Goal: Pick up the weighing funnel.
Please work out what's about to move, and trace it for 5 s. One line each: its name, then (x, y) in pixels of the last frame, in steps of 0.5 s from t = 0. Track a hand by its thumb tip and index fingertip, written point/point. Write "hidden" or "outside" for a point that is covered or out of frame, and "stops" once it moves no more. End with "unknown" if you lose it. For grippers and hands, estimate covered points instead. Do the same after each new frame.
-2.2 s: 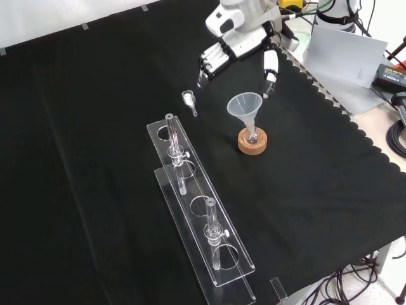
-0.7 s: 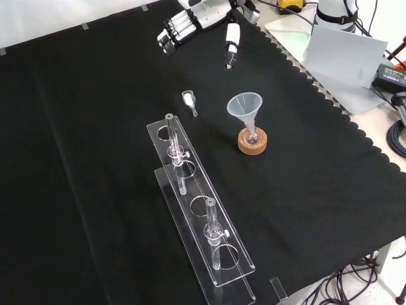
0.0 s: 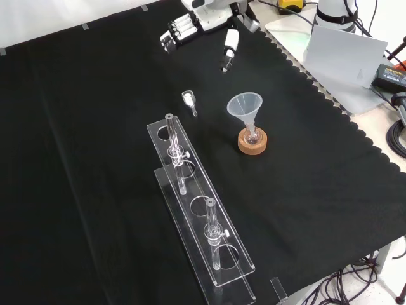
white five-fingered robot hand: (224, 71)/(169, 52) (220, 74)/(166, 55) (215, 75)/(161, 57) (210, 76)/(157, 60) (205, 77)/(152, 62) (210, 86)/(157, 75) (214, 95)/(162, 87) (217, 102)/(167, 97) (216, 104)/(168, 99) (215, 104)/(170, 100) (214, 104)/(171, 100)

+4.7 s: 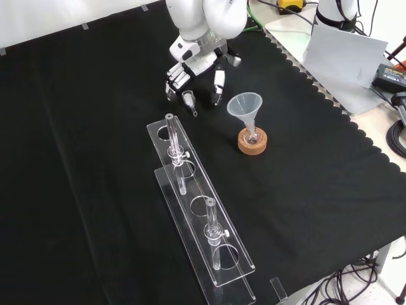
white five-fingered robot hand: (216, 104)/(171, 100) (213, 105)/(172, 101) (210, 104)/(174, 102) (208, 104)/(179, 102) (206, 103)/(181, 102) (206, 103)/(182, 100) (206, 102)/(184, 99) (206, 102)/(185, 100) stops

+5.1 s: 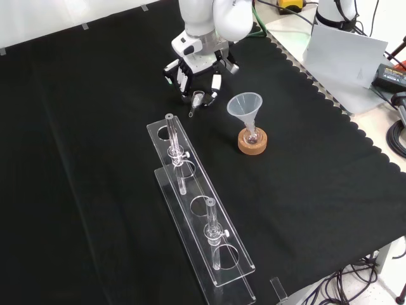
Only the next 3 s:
glass weighing funnel with white powder: (197, 102) (196, 103) (195, 102) (194, 100) (192, 97) (189, 88) (188, 81)
white five-fingered robot hand: (206, 105)/(187, 102) (206, 106)/(186, 103) (205, 105)/(185, 102) (203, 103)/(184, 100) (201, 100)/(182, 96) (198, 91)/(179, 87) (197, 84)/(178, 80)

